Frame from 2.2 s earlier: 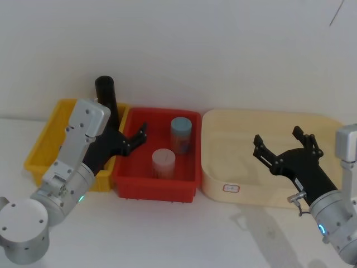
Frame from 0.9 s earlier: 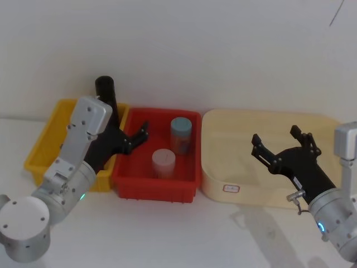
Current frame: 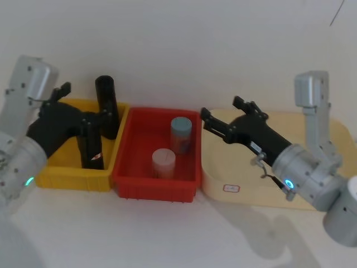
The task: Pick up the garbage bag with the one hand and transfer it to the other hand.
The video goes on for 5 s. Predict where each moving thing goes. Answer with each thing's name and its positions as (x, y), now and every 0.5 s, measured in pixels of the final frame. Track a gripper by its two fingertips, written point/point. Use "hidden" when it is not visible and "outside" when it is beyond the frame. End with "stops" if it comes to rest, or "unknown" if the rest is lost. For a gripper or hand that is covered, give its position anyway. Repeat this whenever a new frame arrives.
robot's left gripper: (72, 83)/(112, 103) (44, 100)/(84, 116) (38, 110)/(76, 125) (51, 114)/(86, 125) (69, 118)/(101, 127) (77, 117)/(109, 125) (83, 117)/(112, 123) (90, 117)/(107, 121) stops
robot's right gripper: (200, 108)/(232, 96) (170, 107)/(201, 95) (158, 112)/(189, 101) (153, 119)/(183, 108) (146, 120)/(176, 109) (142, 122)/(171, 110) (139, 126)/(168, 115) (140, 139)/(168, 128) (143, 145)/(169, 133) (148, 154)/(174, 140) (149, 159)/(174, 144)

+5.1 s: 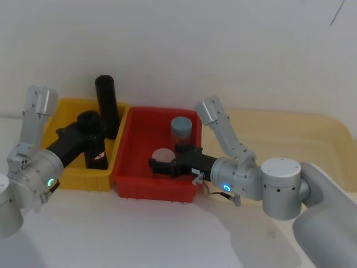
black garbage bag roll with label: (93, 140) (93, 140) (93, 140) (93, 139) (98, 116) (122, 83) (156, 68) (189, 83) (205, 91) (219, 95) (233, 99)
toothpick jar with pink lid: (163, 165) (163, 165) (163, 165) (163, 162) (164, 139) (193, 100) (236, 74) (279, 87) (296, 112) (292, 130) (289, 147)
robot's left gripper: (92, 118)/(107, 121) (92, 118)/(107, 121) (92, 118)/(107, 121) (92, 117)/(107, 120) (95, 87)/(111, 91) (112, 36)/(129, 40) (154, 29)/(170, 33) (194, 50)/(209, 56) (201, 57)/(215, 62) (201, 60)/(215, 65) (234, 67)/(248, 72)
robot's right gripper: (149, 159)/(174, 145) (148, 160)/(171, 145) (151, 158)/(167, 148) (150, 157)/(167, 147) (152, 129)/(169, 119) (175, 83)/(195, 73) (225, 55)/(249, 47) (274, 72)/(299, 67) (291, 103)/(314, 99) (289, 114)/(324, 110) (278, 114)/(313, 107)

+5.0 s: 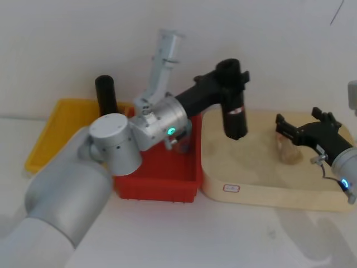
black garbage bag roll with label: (233, 99) (263, 110) (263, 116) (263, 117) (266, 117) (266, 118) (265, 118) (265, 117) (280, 108) (289, 135) (296, 148)
robot's left gripper: (234, 67)/(248, 72) (270, 77)/(284, 85) (272, 85)/(285, 93) (273, 85)/(287, 94) (275, 85)/(289, 93) (276, 85)/(290, 94) (276, 85)/(290, 93) (273, 83)/(294, 96) (268, 82)/(298, 99) stops
robot's right gripper: (278, 114)/(313, 107) (262, 132)/(295, 120) (262, 138)/(295, 128) (253, 138)/(285, 128) (242, 131)/(273, 121) (241, 125)/(266, 116) (244, 122)/(261, 116) (244, 122)/(261, 116) (259, 111)/(276, 107) (279, 98)/(302, 93) (281, 95)/(315, 90)

